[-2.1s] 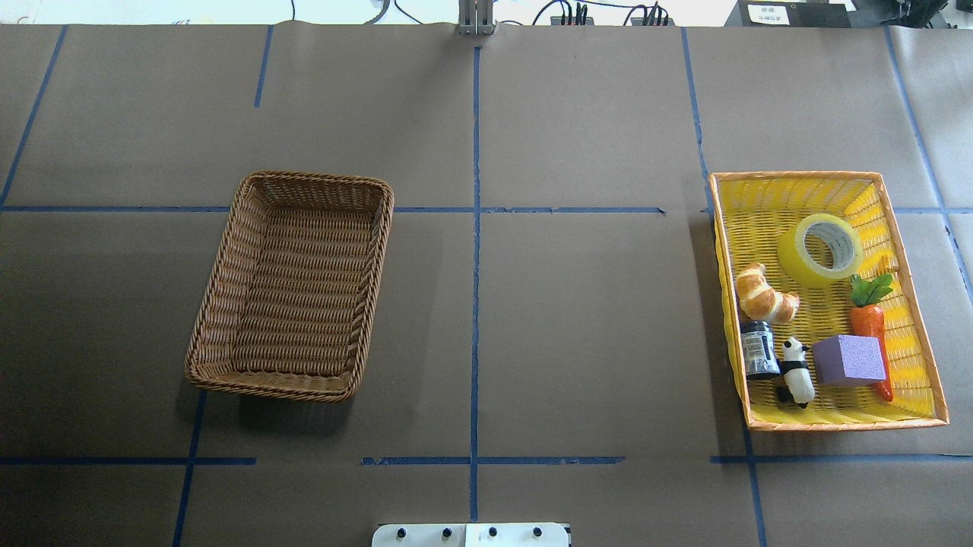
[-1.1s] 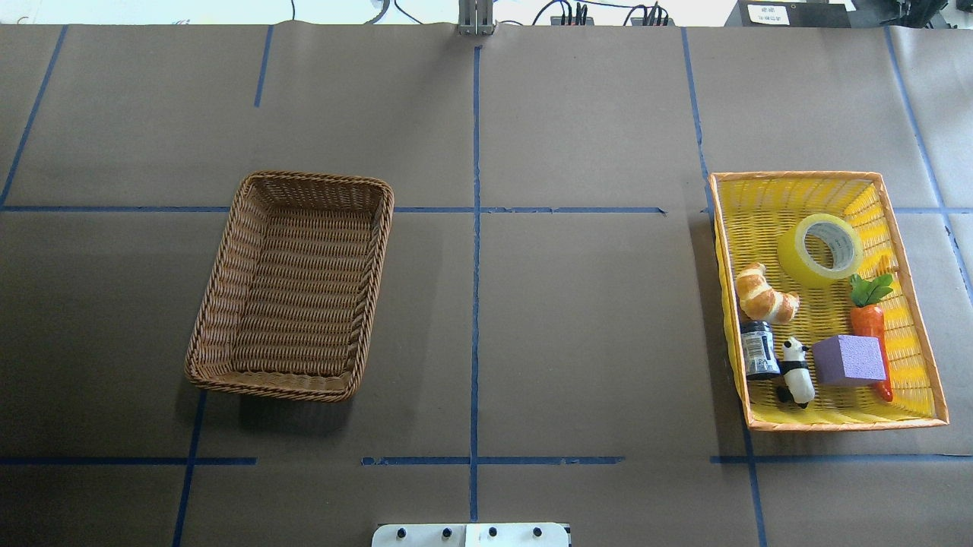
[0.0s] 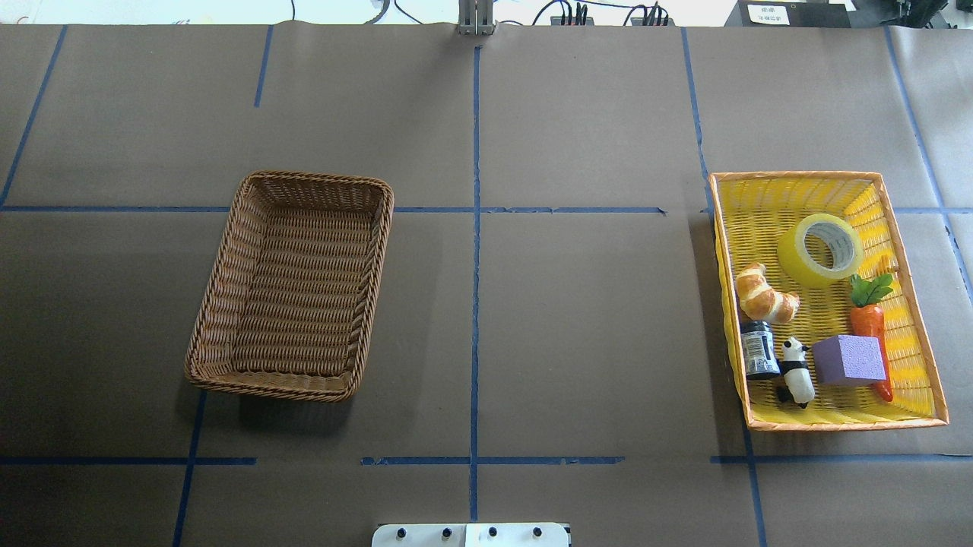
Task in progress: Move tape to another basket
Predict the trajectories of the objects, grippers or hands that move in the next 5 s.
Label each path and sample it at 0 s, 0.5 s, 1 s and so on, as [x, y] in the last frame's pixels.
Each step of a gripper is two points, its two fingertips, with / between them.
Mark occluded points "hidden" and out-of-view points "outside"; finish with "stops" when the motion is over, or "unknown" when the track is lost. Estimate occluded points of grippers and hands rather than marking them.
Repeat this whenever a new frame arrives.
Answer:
yellow tape roll: [821, 249] [821, 249] [821, 249] [821, 249] [821, 249] [820, 246] [804, 226] [778, 199] [723, 192] [658, 213] [579, 248]
robot's left gripper: outside outside outside outside outside outside outside outside [44, 141]/[93, 110] [203, 168]/[253, 130] [314, 199]/[349, 143]
robot's right gripper: outside outside [884, 222]/[931, 209] [842, 236]/[884, 220] [831, 241]/[870, 225] [835, 238]/[850, 233] [827, 229]/[836, 226] [799, 201]/[809, 201] [744, 204]/[753, 208] [653, 240]/[661, 248] [556, 278]/[562, 287]

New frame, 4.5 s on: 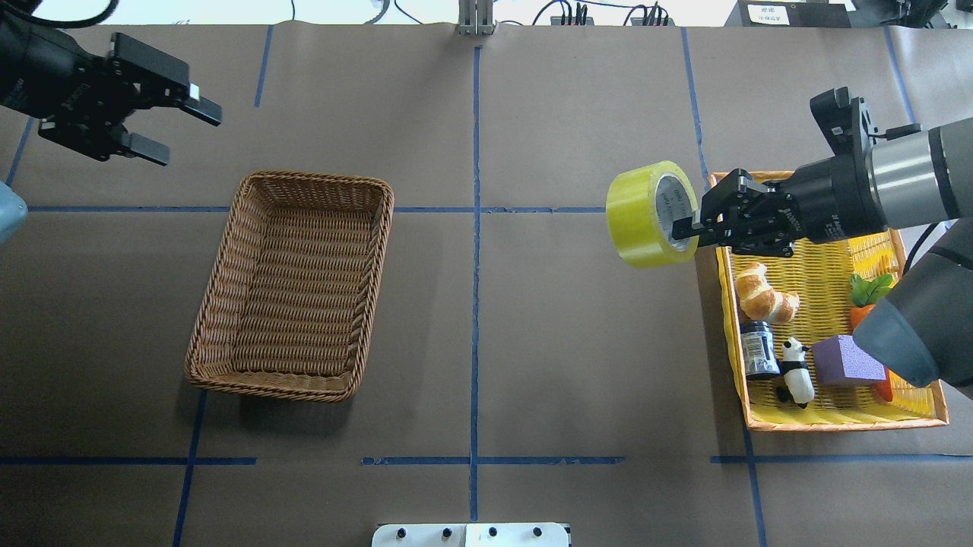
yellow tape roll: [652, 214] [572, 251] [507, 271] [478, 253] [457, 244] [448, 261] [441, 268] [432, 273] [413, 271] [386, 265] [363, 252]
robot's left gripper: [214, 173]/[264, 134] [322, 201]/[355, 142] [377, 226]/[386, 153] [408, 256]/[396, 178] [415, 258]/[397, 179] [430, 261]/[412, 181] [439, 260]/[425, 190] [449, 238]/[446, 220] [436, 230]/[435, 230] [399, 228]/[399, 228] [378, 213]/[378, 213]
robot's right gripper: [645, 243]/[652, 251] [549, 283]/[556, 291] [521, 301]/[527, 310] [483, 279]/[488, 291] [479, 279]/[484, 294] [470, 297]/[475, 311] [463, 307]/[468, 321] [459, 305]/[466, 322] [469, 276]/[492, 340] [530, 263]/[544, 328] [605, 226]/[620, 280]

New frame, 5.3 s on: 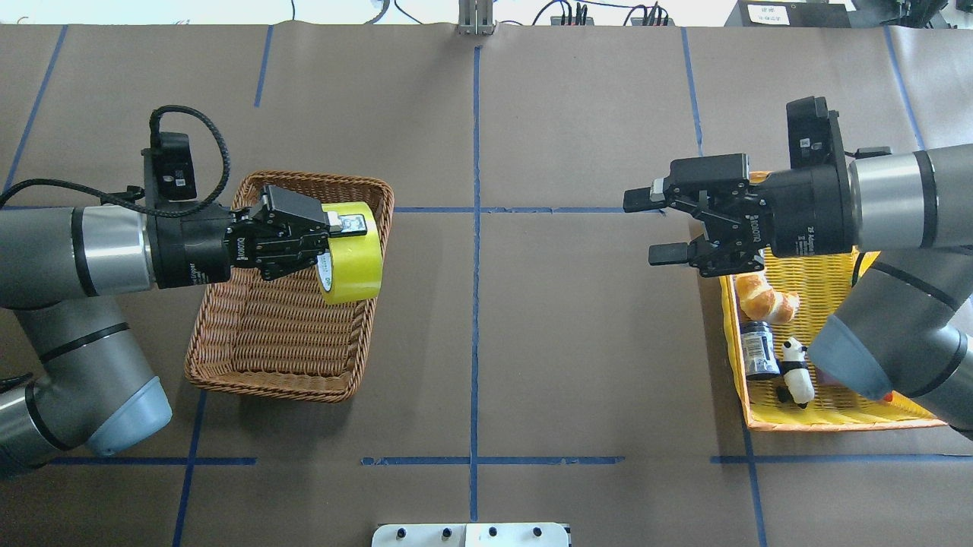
yellow tape roll: [348, 252] [327, 257] [289, 271] [289, 277] [290, 280] stops
robot's left gripper: [366, 228]/[366, 227] [344, 239]/[345, 239] [324, 254]/[324, 254] [323, 272]/[323, 272] [324, 273]/[324, 273] [321, 279]/[326, 278] [266, 238]/[317, 234] [109, 148]/[183, 157] outside outside outside
robot's right gripper: [622, 206]/[645, 255] [664, 176]/[699, 219] [686, 178]/[724, 217] [684, 183]/[722, 221] [680, 186]/[719, 223] [680, 186]/[719, 224] [693, 179]/[731, 216] [765, 183]/[811, 206] [914, 194]/[967, 196] outside outside

